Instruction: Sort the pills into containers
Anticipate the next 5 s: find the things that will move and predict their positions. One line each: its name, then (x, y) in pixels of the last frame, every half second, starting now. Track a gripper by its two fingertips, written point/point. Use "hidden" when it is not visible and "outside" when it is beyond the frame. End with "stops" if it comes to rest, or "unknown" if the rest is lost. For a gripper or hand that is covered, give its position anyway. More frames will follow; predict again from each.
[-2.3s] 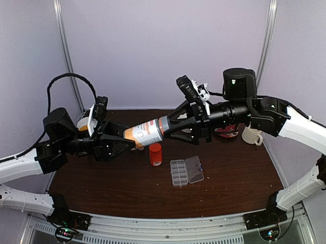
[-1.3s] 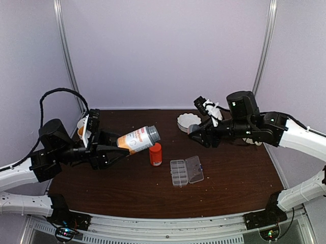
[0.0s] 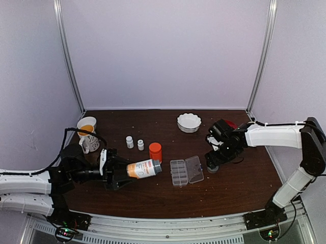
grey pill bottle with orange and white label: (144, 169) (150, 172) (156, 174) (160, 175) (163, 175) (167, 176) (169, 176) (172, 176) (172, 177) stops
robot's left gripper: (135, 164)/(136, 178) (143, 170)/(144, 182) (148, 171)/(150, 183) (151, 170)/(153, 182) (155, 170)/(156, 181) (160, 171)/(161, 183) (160, 171)/(162, 182) (163, 171)/(165, 182) (163, 172)/(165, 183) (164, 173)/(166, 184) (164, 176)/(166, 187)
robot's right gripper: (208, 165)/(221, 159) (200, 160)/(210, 158) (197, 171)/(204, 171) (197, 173)/(203, 173) (196, 174)/(202, 174) (198, 174)/(201, 174) stops

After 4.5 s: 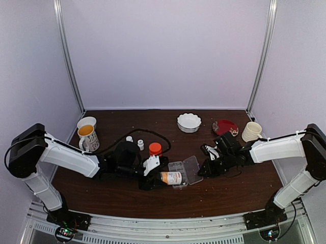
grey pill bottle with orange and white label: (173, 178) (173, 179) (173, 180) (173, 180) (173, 180) (173, 180) (173, 182) (174, 182) (173, 181) (171, 181) (166, 184)
robot's left gripper: (164, 173)/(166, 184) (164, 176)/(166, 187) (163, 176)/(165, 187) (165, 175)/(167, 186) (164, 175)/(166, 186) (164, 176)/(166, 187) (164, 176)/(167, 187) (165, 176)/(167, 187) (166, 177)/(168, 188) (164, 175)/(166, 186) (157, 179)/(160, 190)

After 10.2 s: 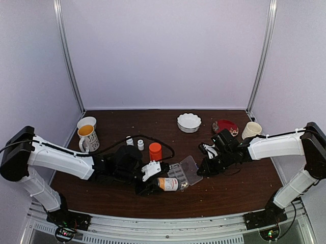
grey pill bottle with orange and white label: (170, 185) (169, 184) (169, 184) (169, 183) (169, 183) (169, 180) (164, 174) (143, 144) (106, 118) (106, 122) (107, 123)
robot's left gripper: (160, 179)/(162, 190) (160, 179)/(162, 190) (159, 177)/(162, 188) (159, 178)/(162, 189) (159, 178)/(162, 190) (159, 176)/(162, 187) (154, 171)/(158, 183) (138, 145)/(143, 160) (98, 118)/(104, 137) (95, 120)/(102, 139) (97, 122)/(104, 141)
robot's right gripper: (197, 174)/(199, 174) (197, 174)/(199, 174) (197, 174)/(199, 174) (198, 174)/(199, 174) (198, 174)/(199, 174) (197, 174)/(200, 174) (199, 164)/(207, 163) (209, 163)/(222, 158) (208, 166)/(220, 162) stops

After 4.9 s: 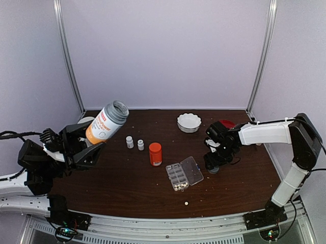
grey pill bottle with orange and white label: (107, 123) (108, 124) (109, 125) (109, 125) (128, 131) (145, 134) (149, 132) (153, 136) (156, 138) (160, 140) (155, 139)
grey bottle cap with orange rim: (213, 168) (213, 168) (213, 168) (214, 165) (209, 128) (194, 110) (182, 119) (175, 125) (176, 128) (180, 132) (172, 131)
robot's left gripper: (97, 122)/(104, 141) (97, 122)/(104, 141) (100, 122)/(106, 142) (98, 123)/(105, 143) (117, 129)/(122, 148) (135, 133)/(138, 150) (140, 131)/(142, 146) (143, 135)/(145, 150) (148, 136)/(148, 151) (156, 140)/(153, 154) (147, 136)/(149, 154)
robot's right gripper: (207, 167)/(219, 163) (208, 168)/(219, 163) (209, 170)/(219, 166) (210, 166)/(219, 162) (206, 130)/(214, 127) (193, 114)/(193, 105) (182, 127)/(181, 114) (175, 133)/(173, 119) (177, 136)/(173, 121) (183, 145)/(178, 126) (170, 140)/(171, 127)

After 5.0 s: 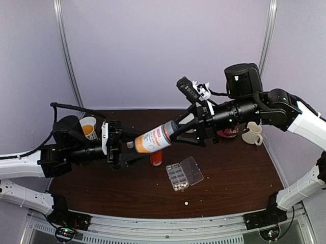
grey pill bottle with orange and white label: (155, 139) (156, 129) (155, 122) (158, 129) (162, 138) (163, 144) (164, 150) (164, 154) (163, 152) (162, 150) (158, 142)
grey bottle cap with orange rim: (171, 131) (171, 123) (170, 114) (173, 121) (178, 131) (180, 138) (181, 145) (182, 150) (180, 148) (178, 146) (173, 137)
robot's left gripper: (147, 135)/(150, 154) (147, 123)/(152, 141) (146, 116)/(153, 134) (149, 126)/(154, 144) (154, 137)/(155, 155) (155, 144)/(155, 160) (157, 151)/(156, 166) (157, 152)/(155, 167) (157, 153)/(155, 167) (154, 147)/(154, 163) (150, 135)/(152, 152)
robot's right gripper: (170, 139)/(171, 127) (167, 124)/(174, 123) (164, 124)/(177, 123) (194, 136)/(195, 112) (194, 148)/(191, 112) (193, 155)/(189, 120) (187, 158)/(181, 128) (187, 160)/(180, 134) (186, 160)/(180, 141) (181, 156)/(177, 137) (171, 143)/(173, 131)

